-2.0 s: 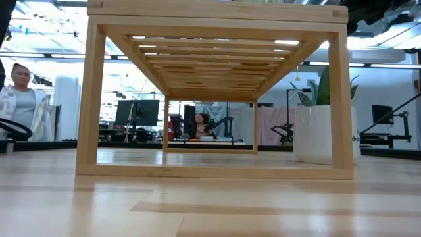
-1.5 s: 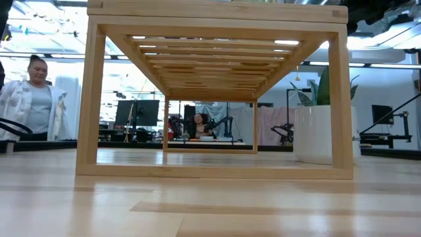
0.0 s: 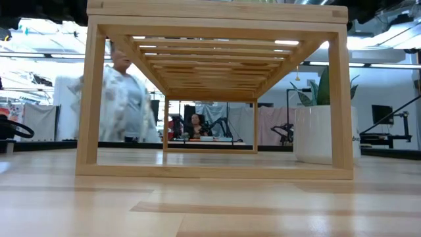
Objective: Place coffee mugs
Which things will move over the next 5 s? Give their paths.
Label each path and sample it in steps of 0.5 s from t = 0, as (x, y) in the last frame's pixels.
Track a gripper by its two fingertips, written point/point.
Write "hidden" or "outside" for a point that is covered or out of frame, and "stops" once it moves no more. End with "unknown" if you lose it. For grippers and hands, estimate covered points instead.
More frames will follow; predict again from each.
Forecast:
white coffee mug: (327, 135) (327, 135) (327, 135) (327, 135) (330, 125) (340, 80) (351, 36) (334, 1) hidden hidden hidden
robot's right gripper: (314, 27)/(310, 32) (317, 34)/(313, 40) (344, 94)/(335, 92) (354, 104)/(344, 104) (358, 125)/(347, 123) (362, 128)/(360, 128) (370, 37)/(366, 38) outside outside outside/(298, 1) outside

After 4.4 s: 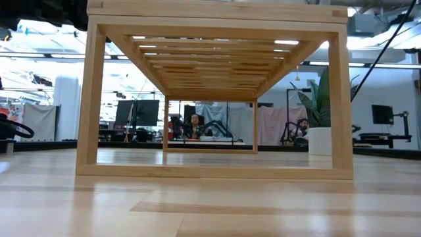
robot's right gripper: outside outside outside outside outside outside/(328, 0) (323, 24)/(318, 27) (315, 29)/(311, 32) (315, 29)/(311, 33) (315, 29)/(311, 33) (304, 12)/(301, 16)

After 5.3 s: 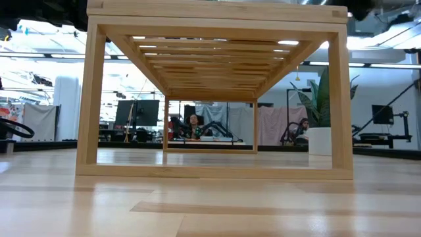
robot's right gripper: (329, 7)/(324, 17) outside outside outside outside outside outside outside outside outside outside

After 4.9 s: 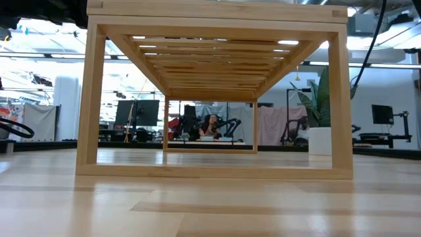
robot's left gripper: (134, 18)/(132, 16) (135, 10)/(132, 7) outside (145, 2)/(145, 2) outside outside outside outside (137, 13)/(137, 13) stops
robot's right gripper: outside outside (193, 4)/(194, 5) (193, 4)/(194, 5) (193, 7)/(193, 8) (190, 1)/(190, 3) outside/(187, 1) outside outside/(187, 3) outside/(187, 2) outside/(190, 5)

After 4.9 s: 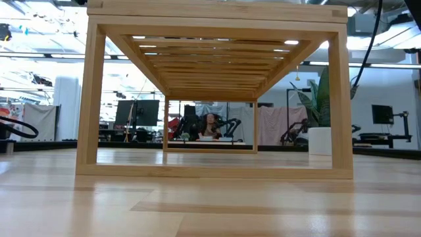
robot's left gripper: (138, 13)/(138, 13) (138, 13)/(138, 13) (138, 13)/(138, 13) (138, 13)/(138, 13) (138, 13)/(138, 13) (141, 15)/(141, 15) (144, 12)/(144, 12) (146, 6)/(146, 6) (144, 5)/(144, 5) outside (146, 10)/(146, 10)
robot's right gripper: outside/(188, 4) outside/(190, 5) outside/(188, 7) (185, 3)/(188, 11) (187, 7)/(190, 12) (191, 8)/(193, 12) outside outside (230, 1)/(230, 4) (254, 11)/(253, 13) outside

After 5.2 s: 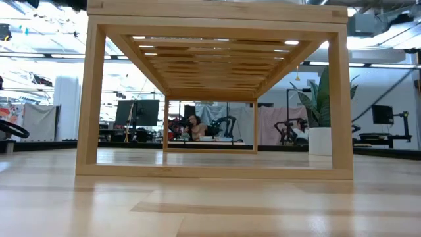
robot's left gripper: (146, 16)/(146, 16) (128, 37)/(128, 37) (109, 51)/(109, 51) (104, 53)/(104, 53) (104, 54)/(104, 54) (104, 61)/(104, 61) (102, 65)/(102, 65) stops
robot's right gripper: outside (328, 11)/(328, 11) (332, 27)/(331, 27) (337, 44)/(337, 44) (336, 50)/(336, 50) (335, 62)/(335, 62) (337, 73)/(336, 73) (336, 77)/(335, 77) (337, 76)/(336, 77) (337, 83)/(336, 83) (337, 84)/(336, 84)

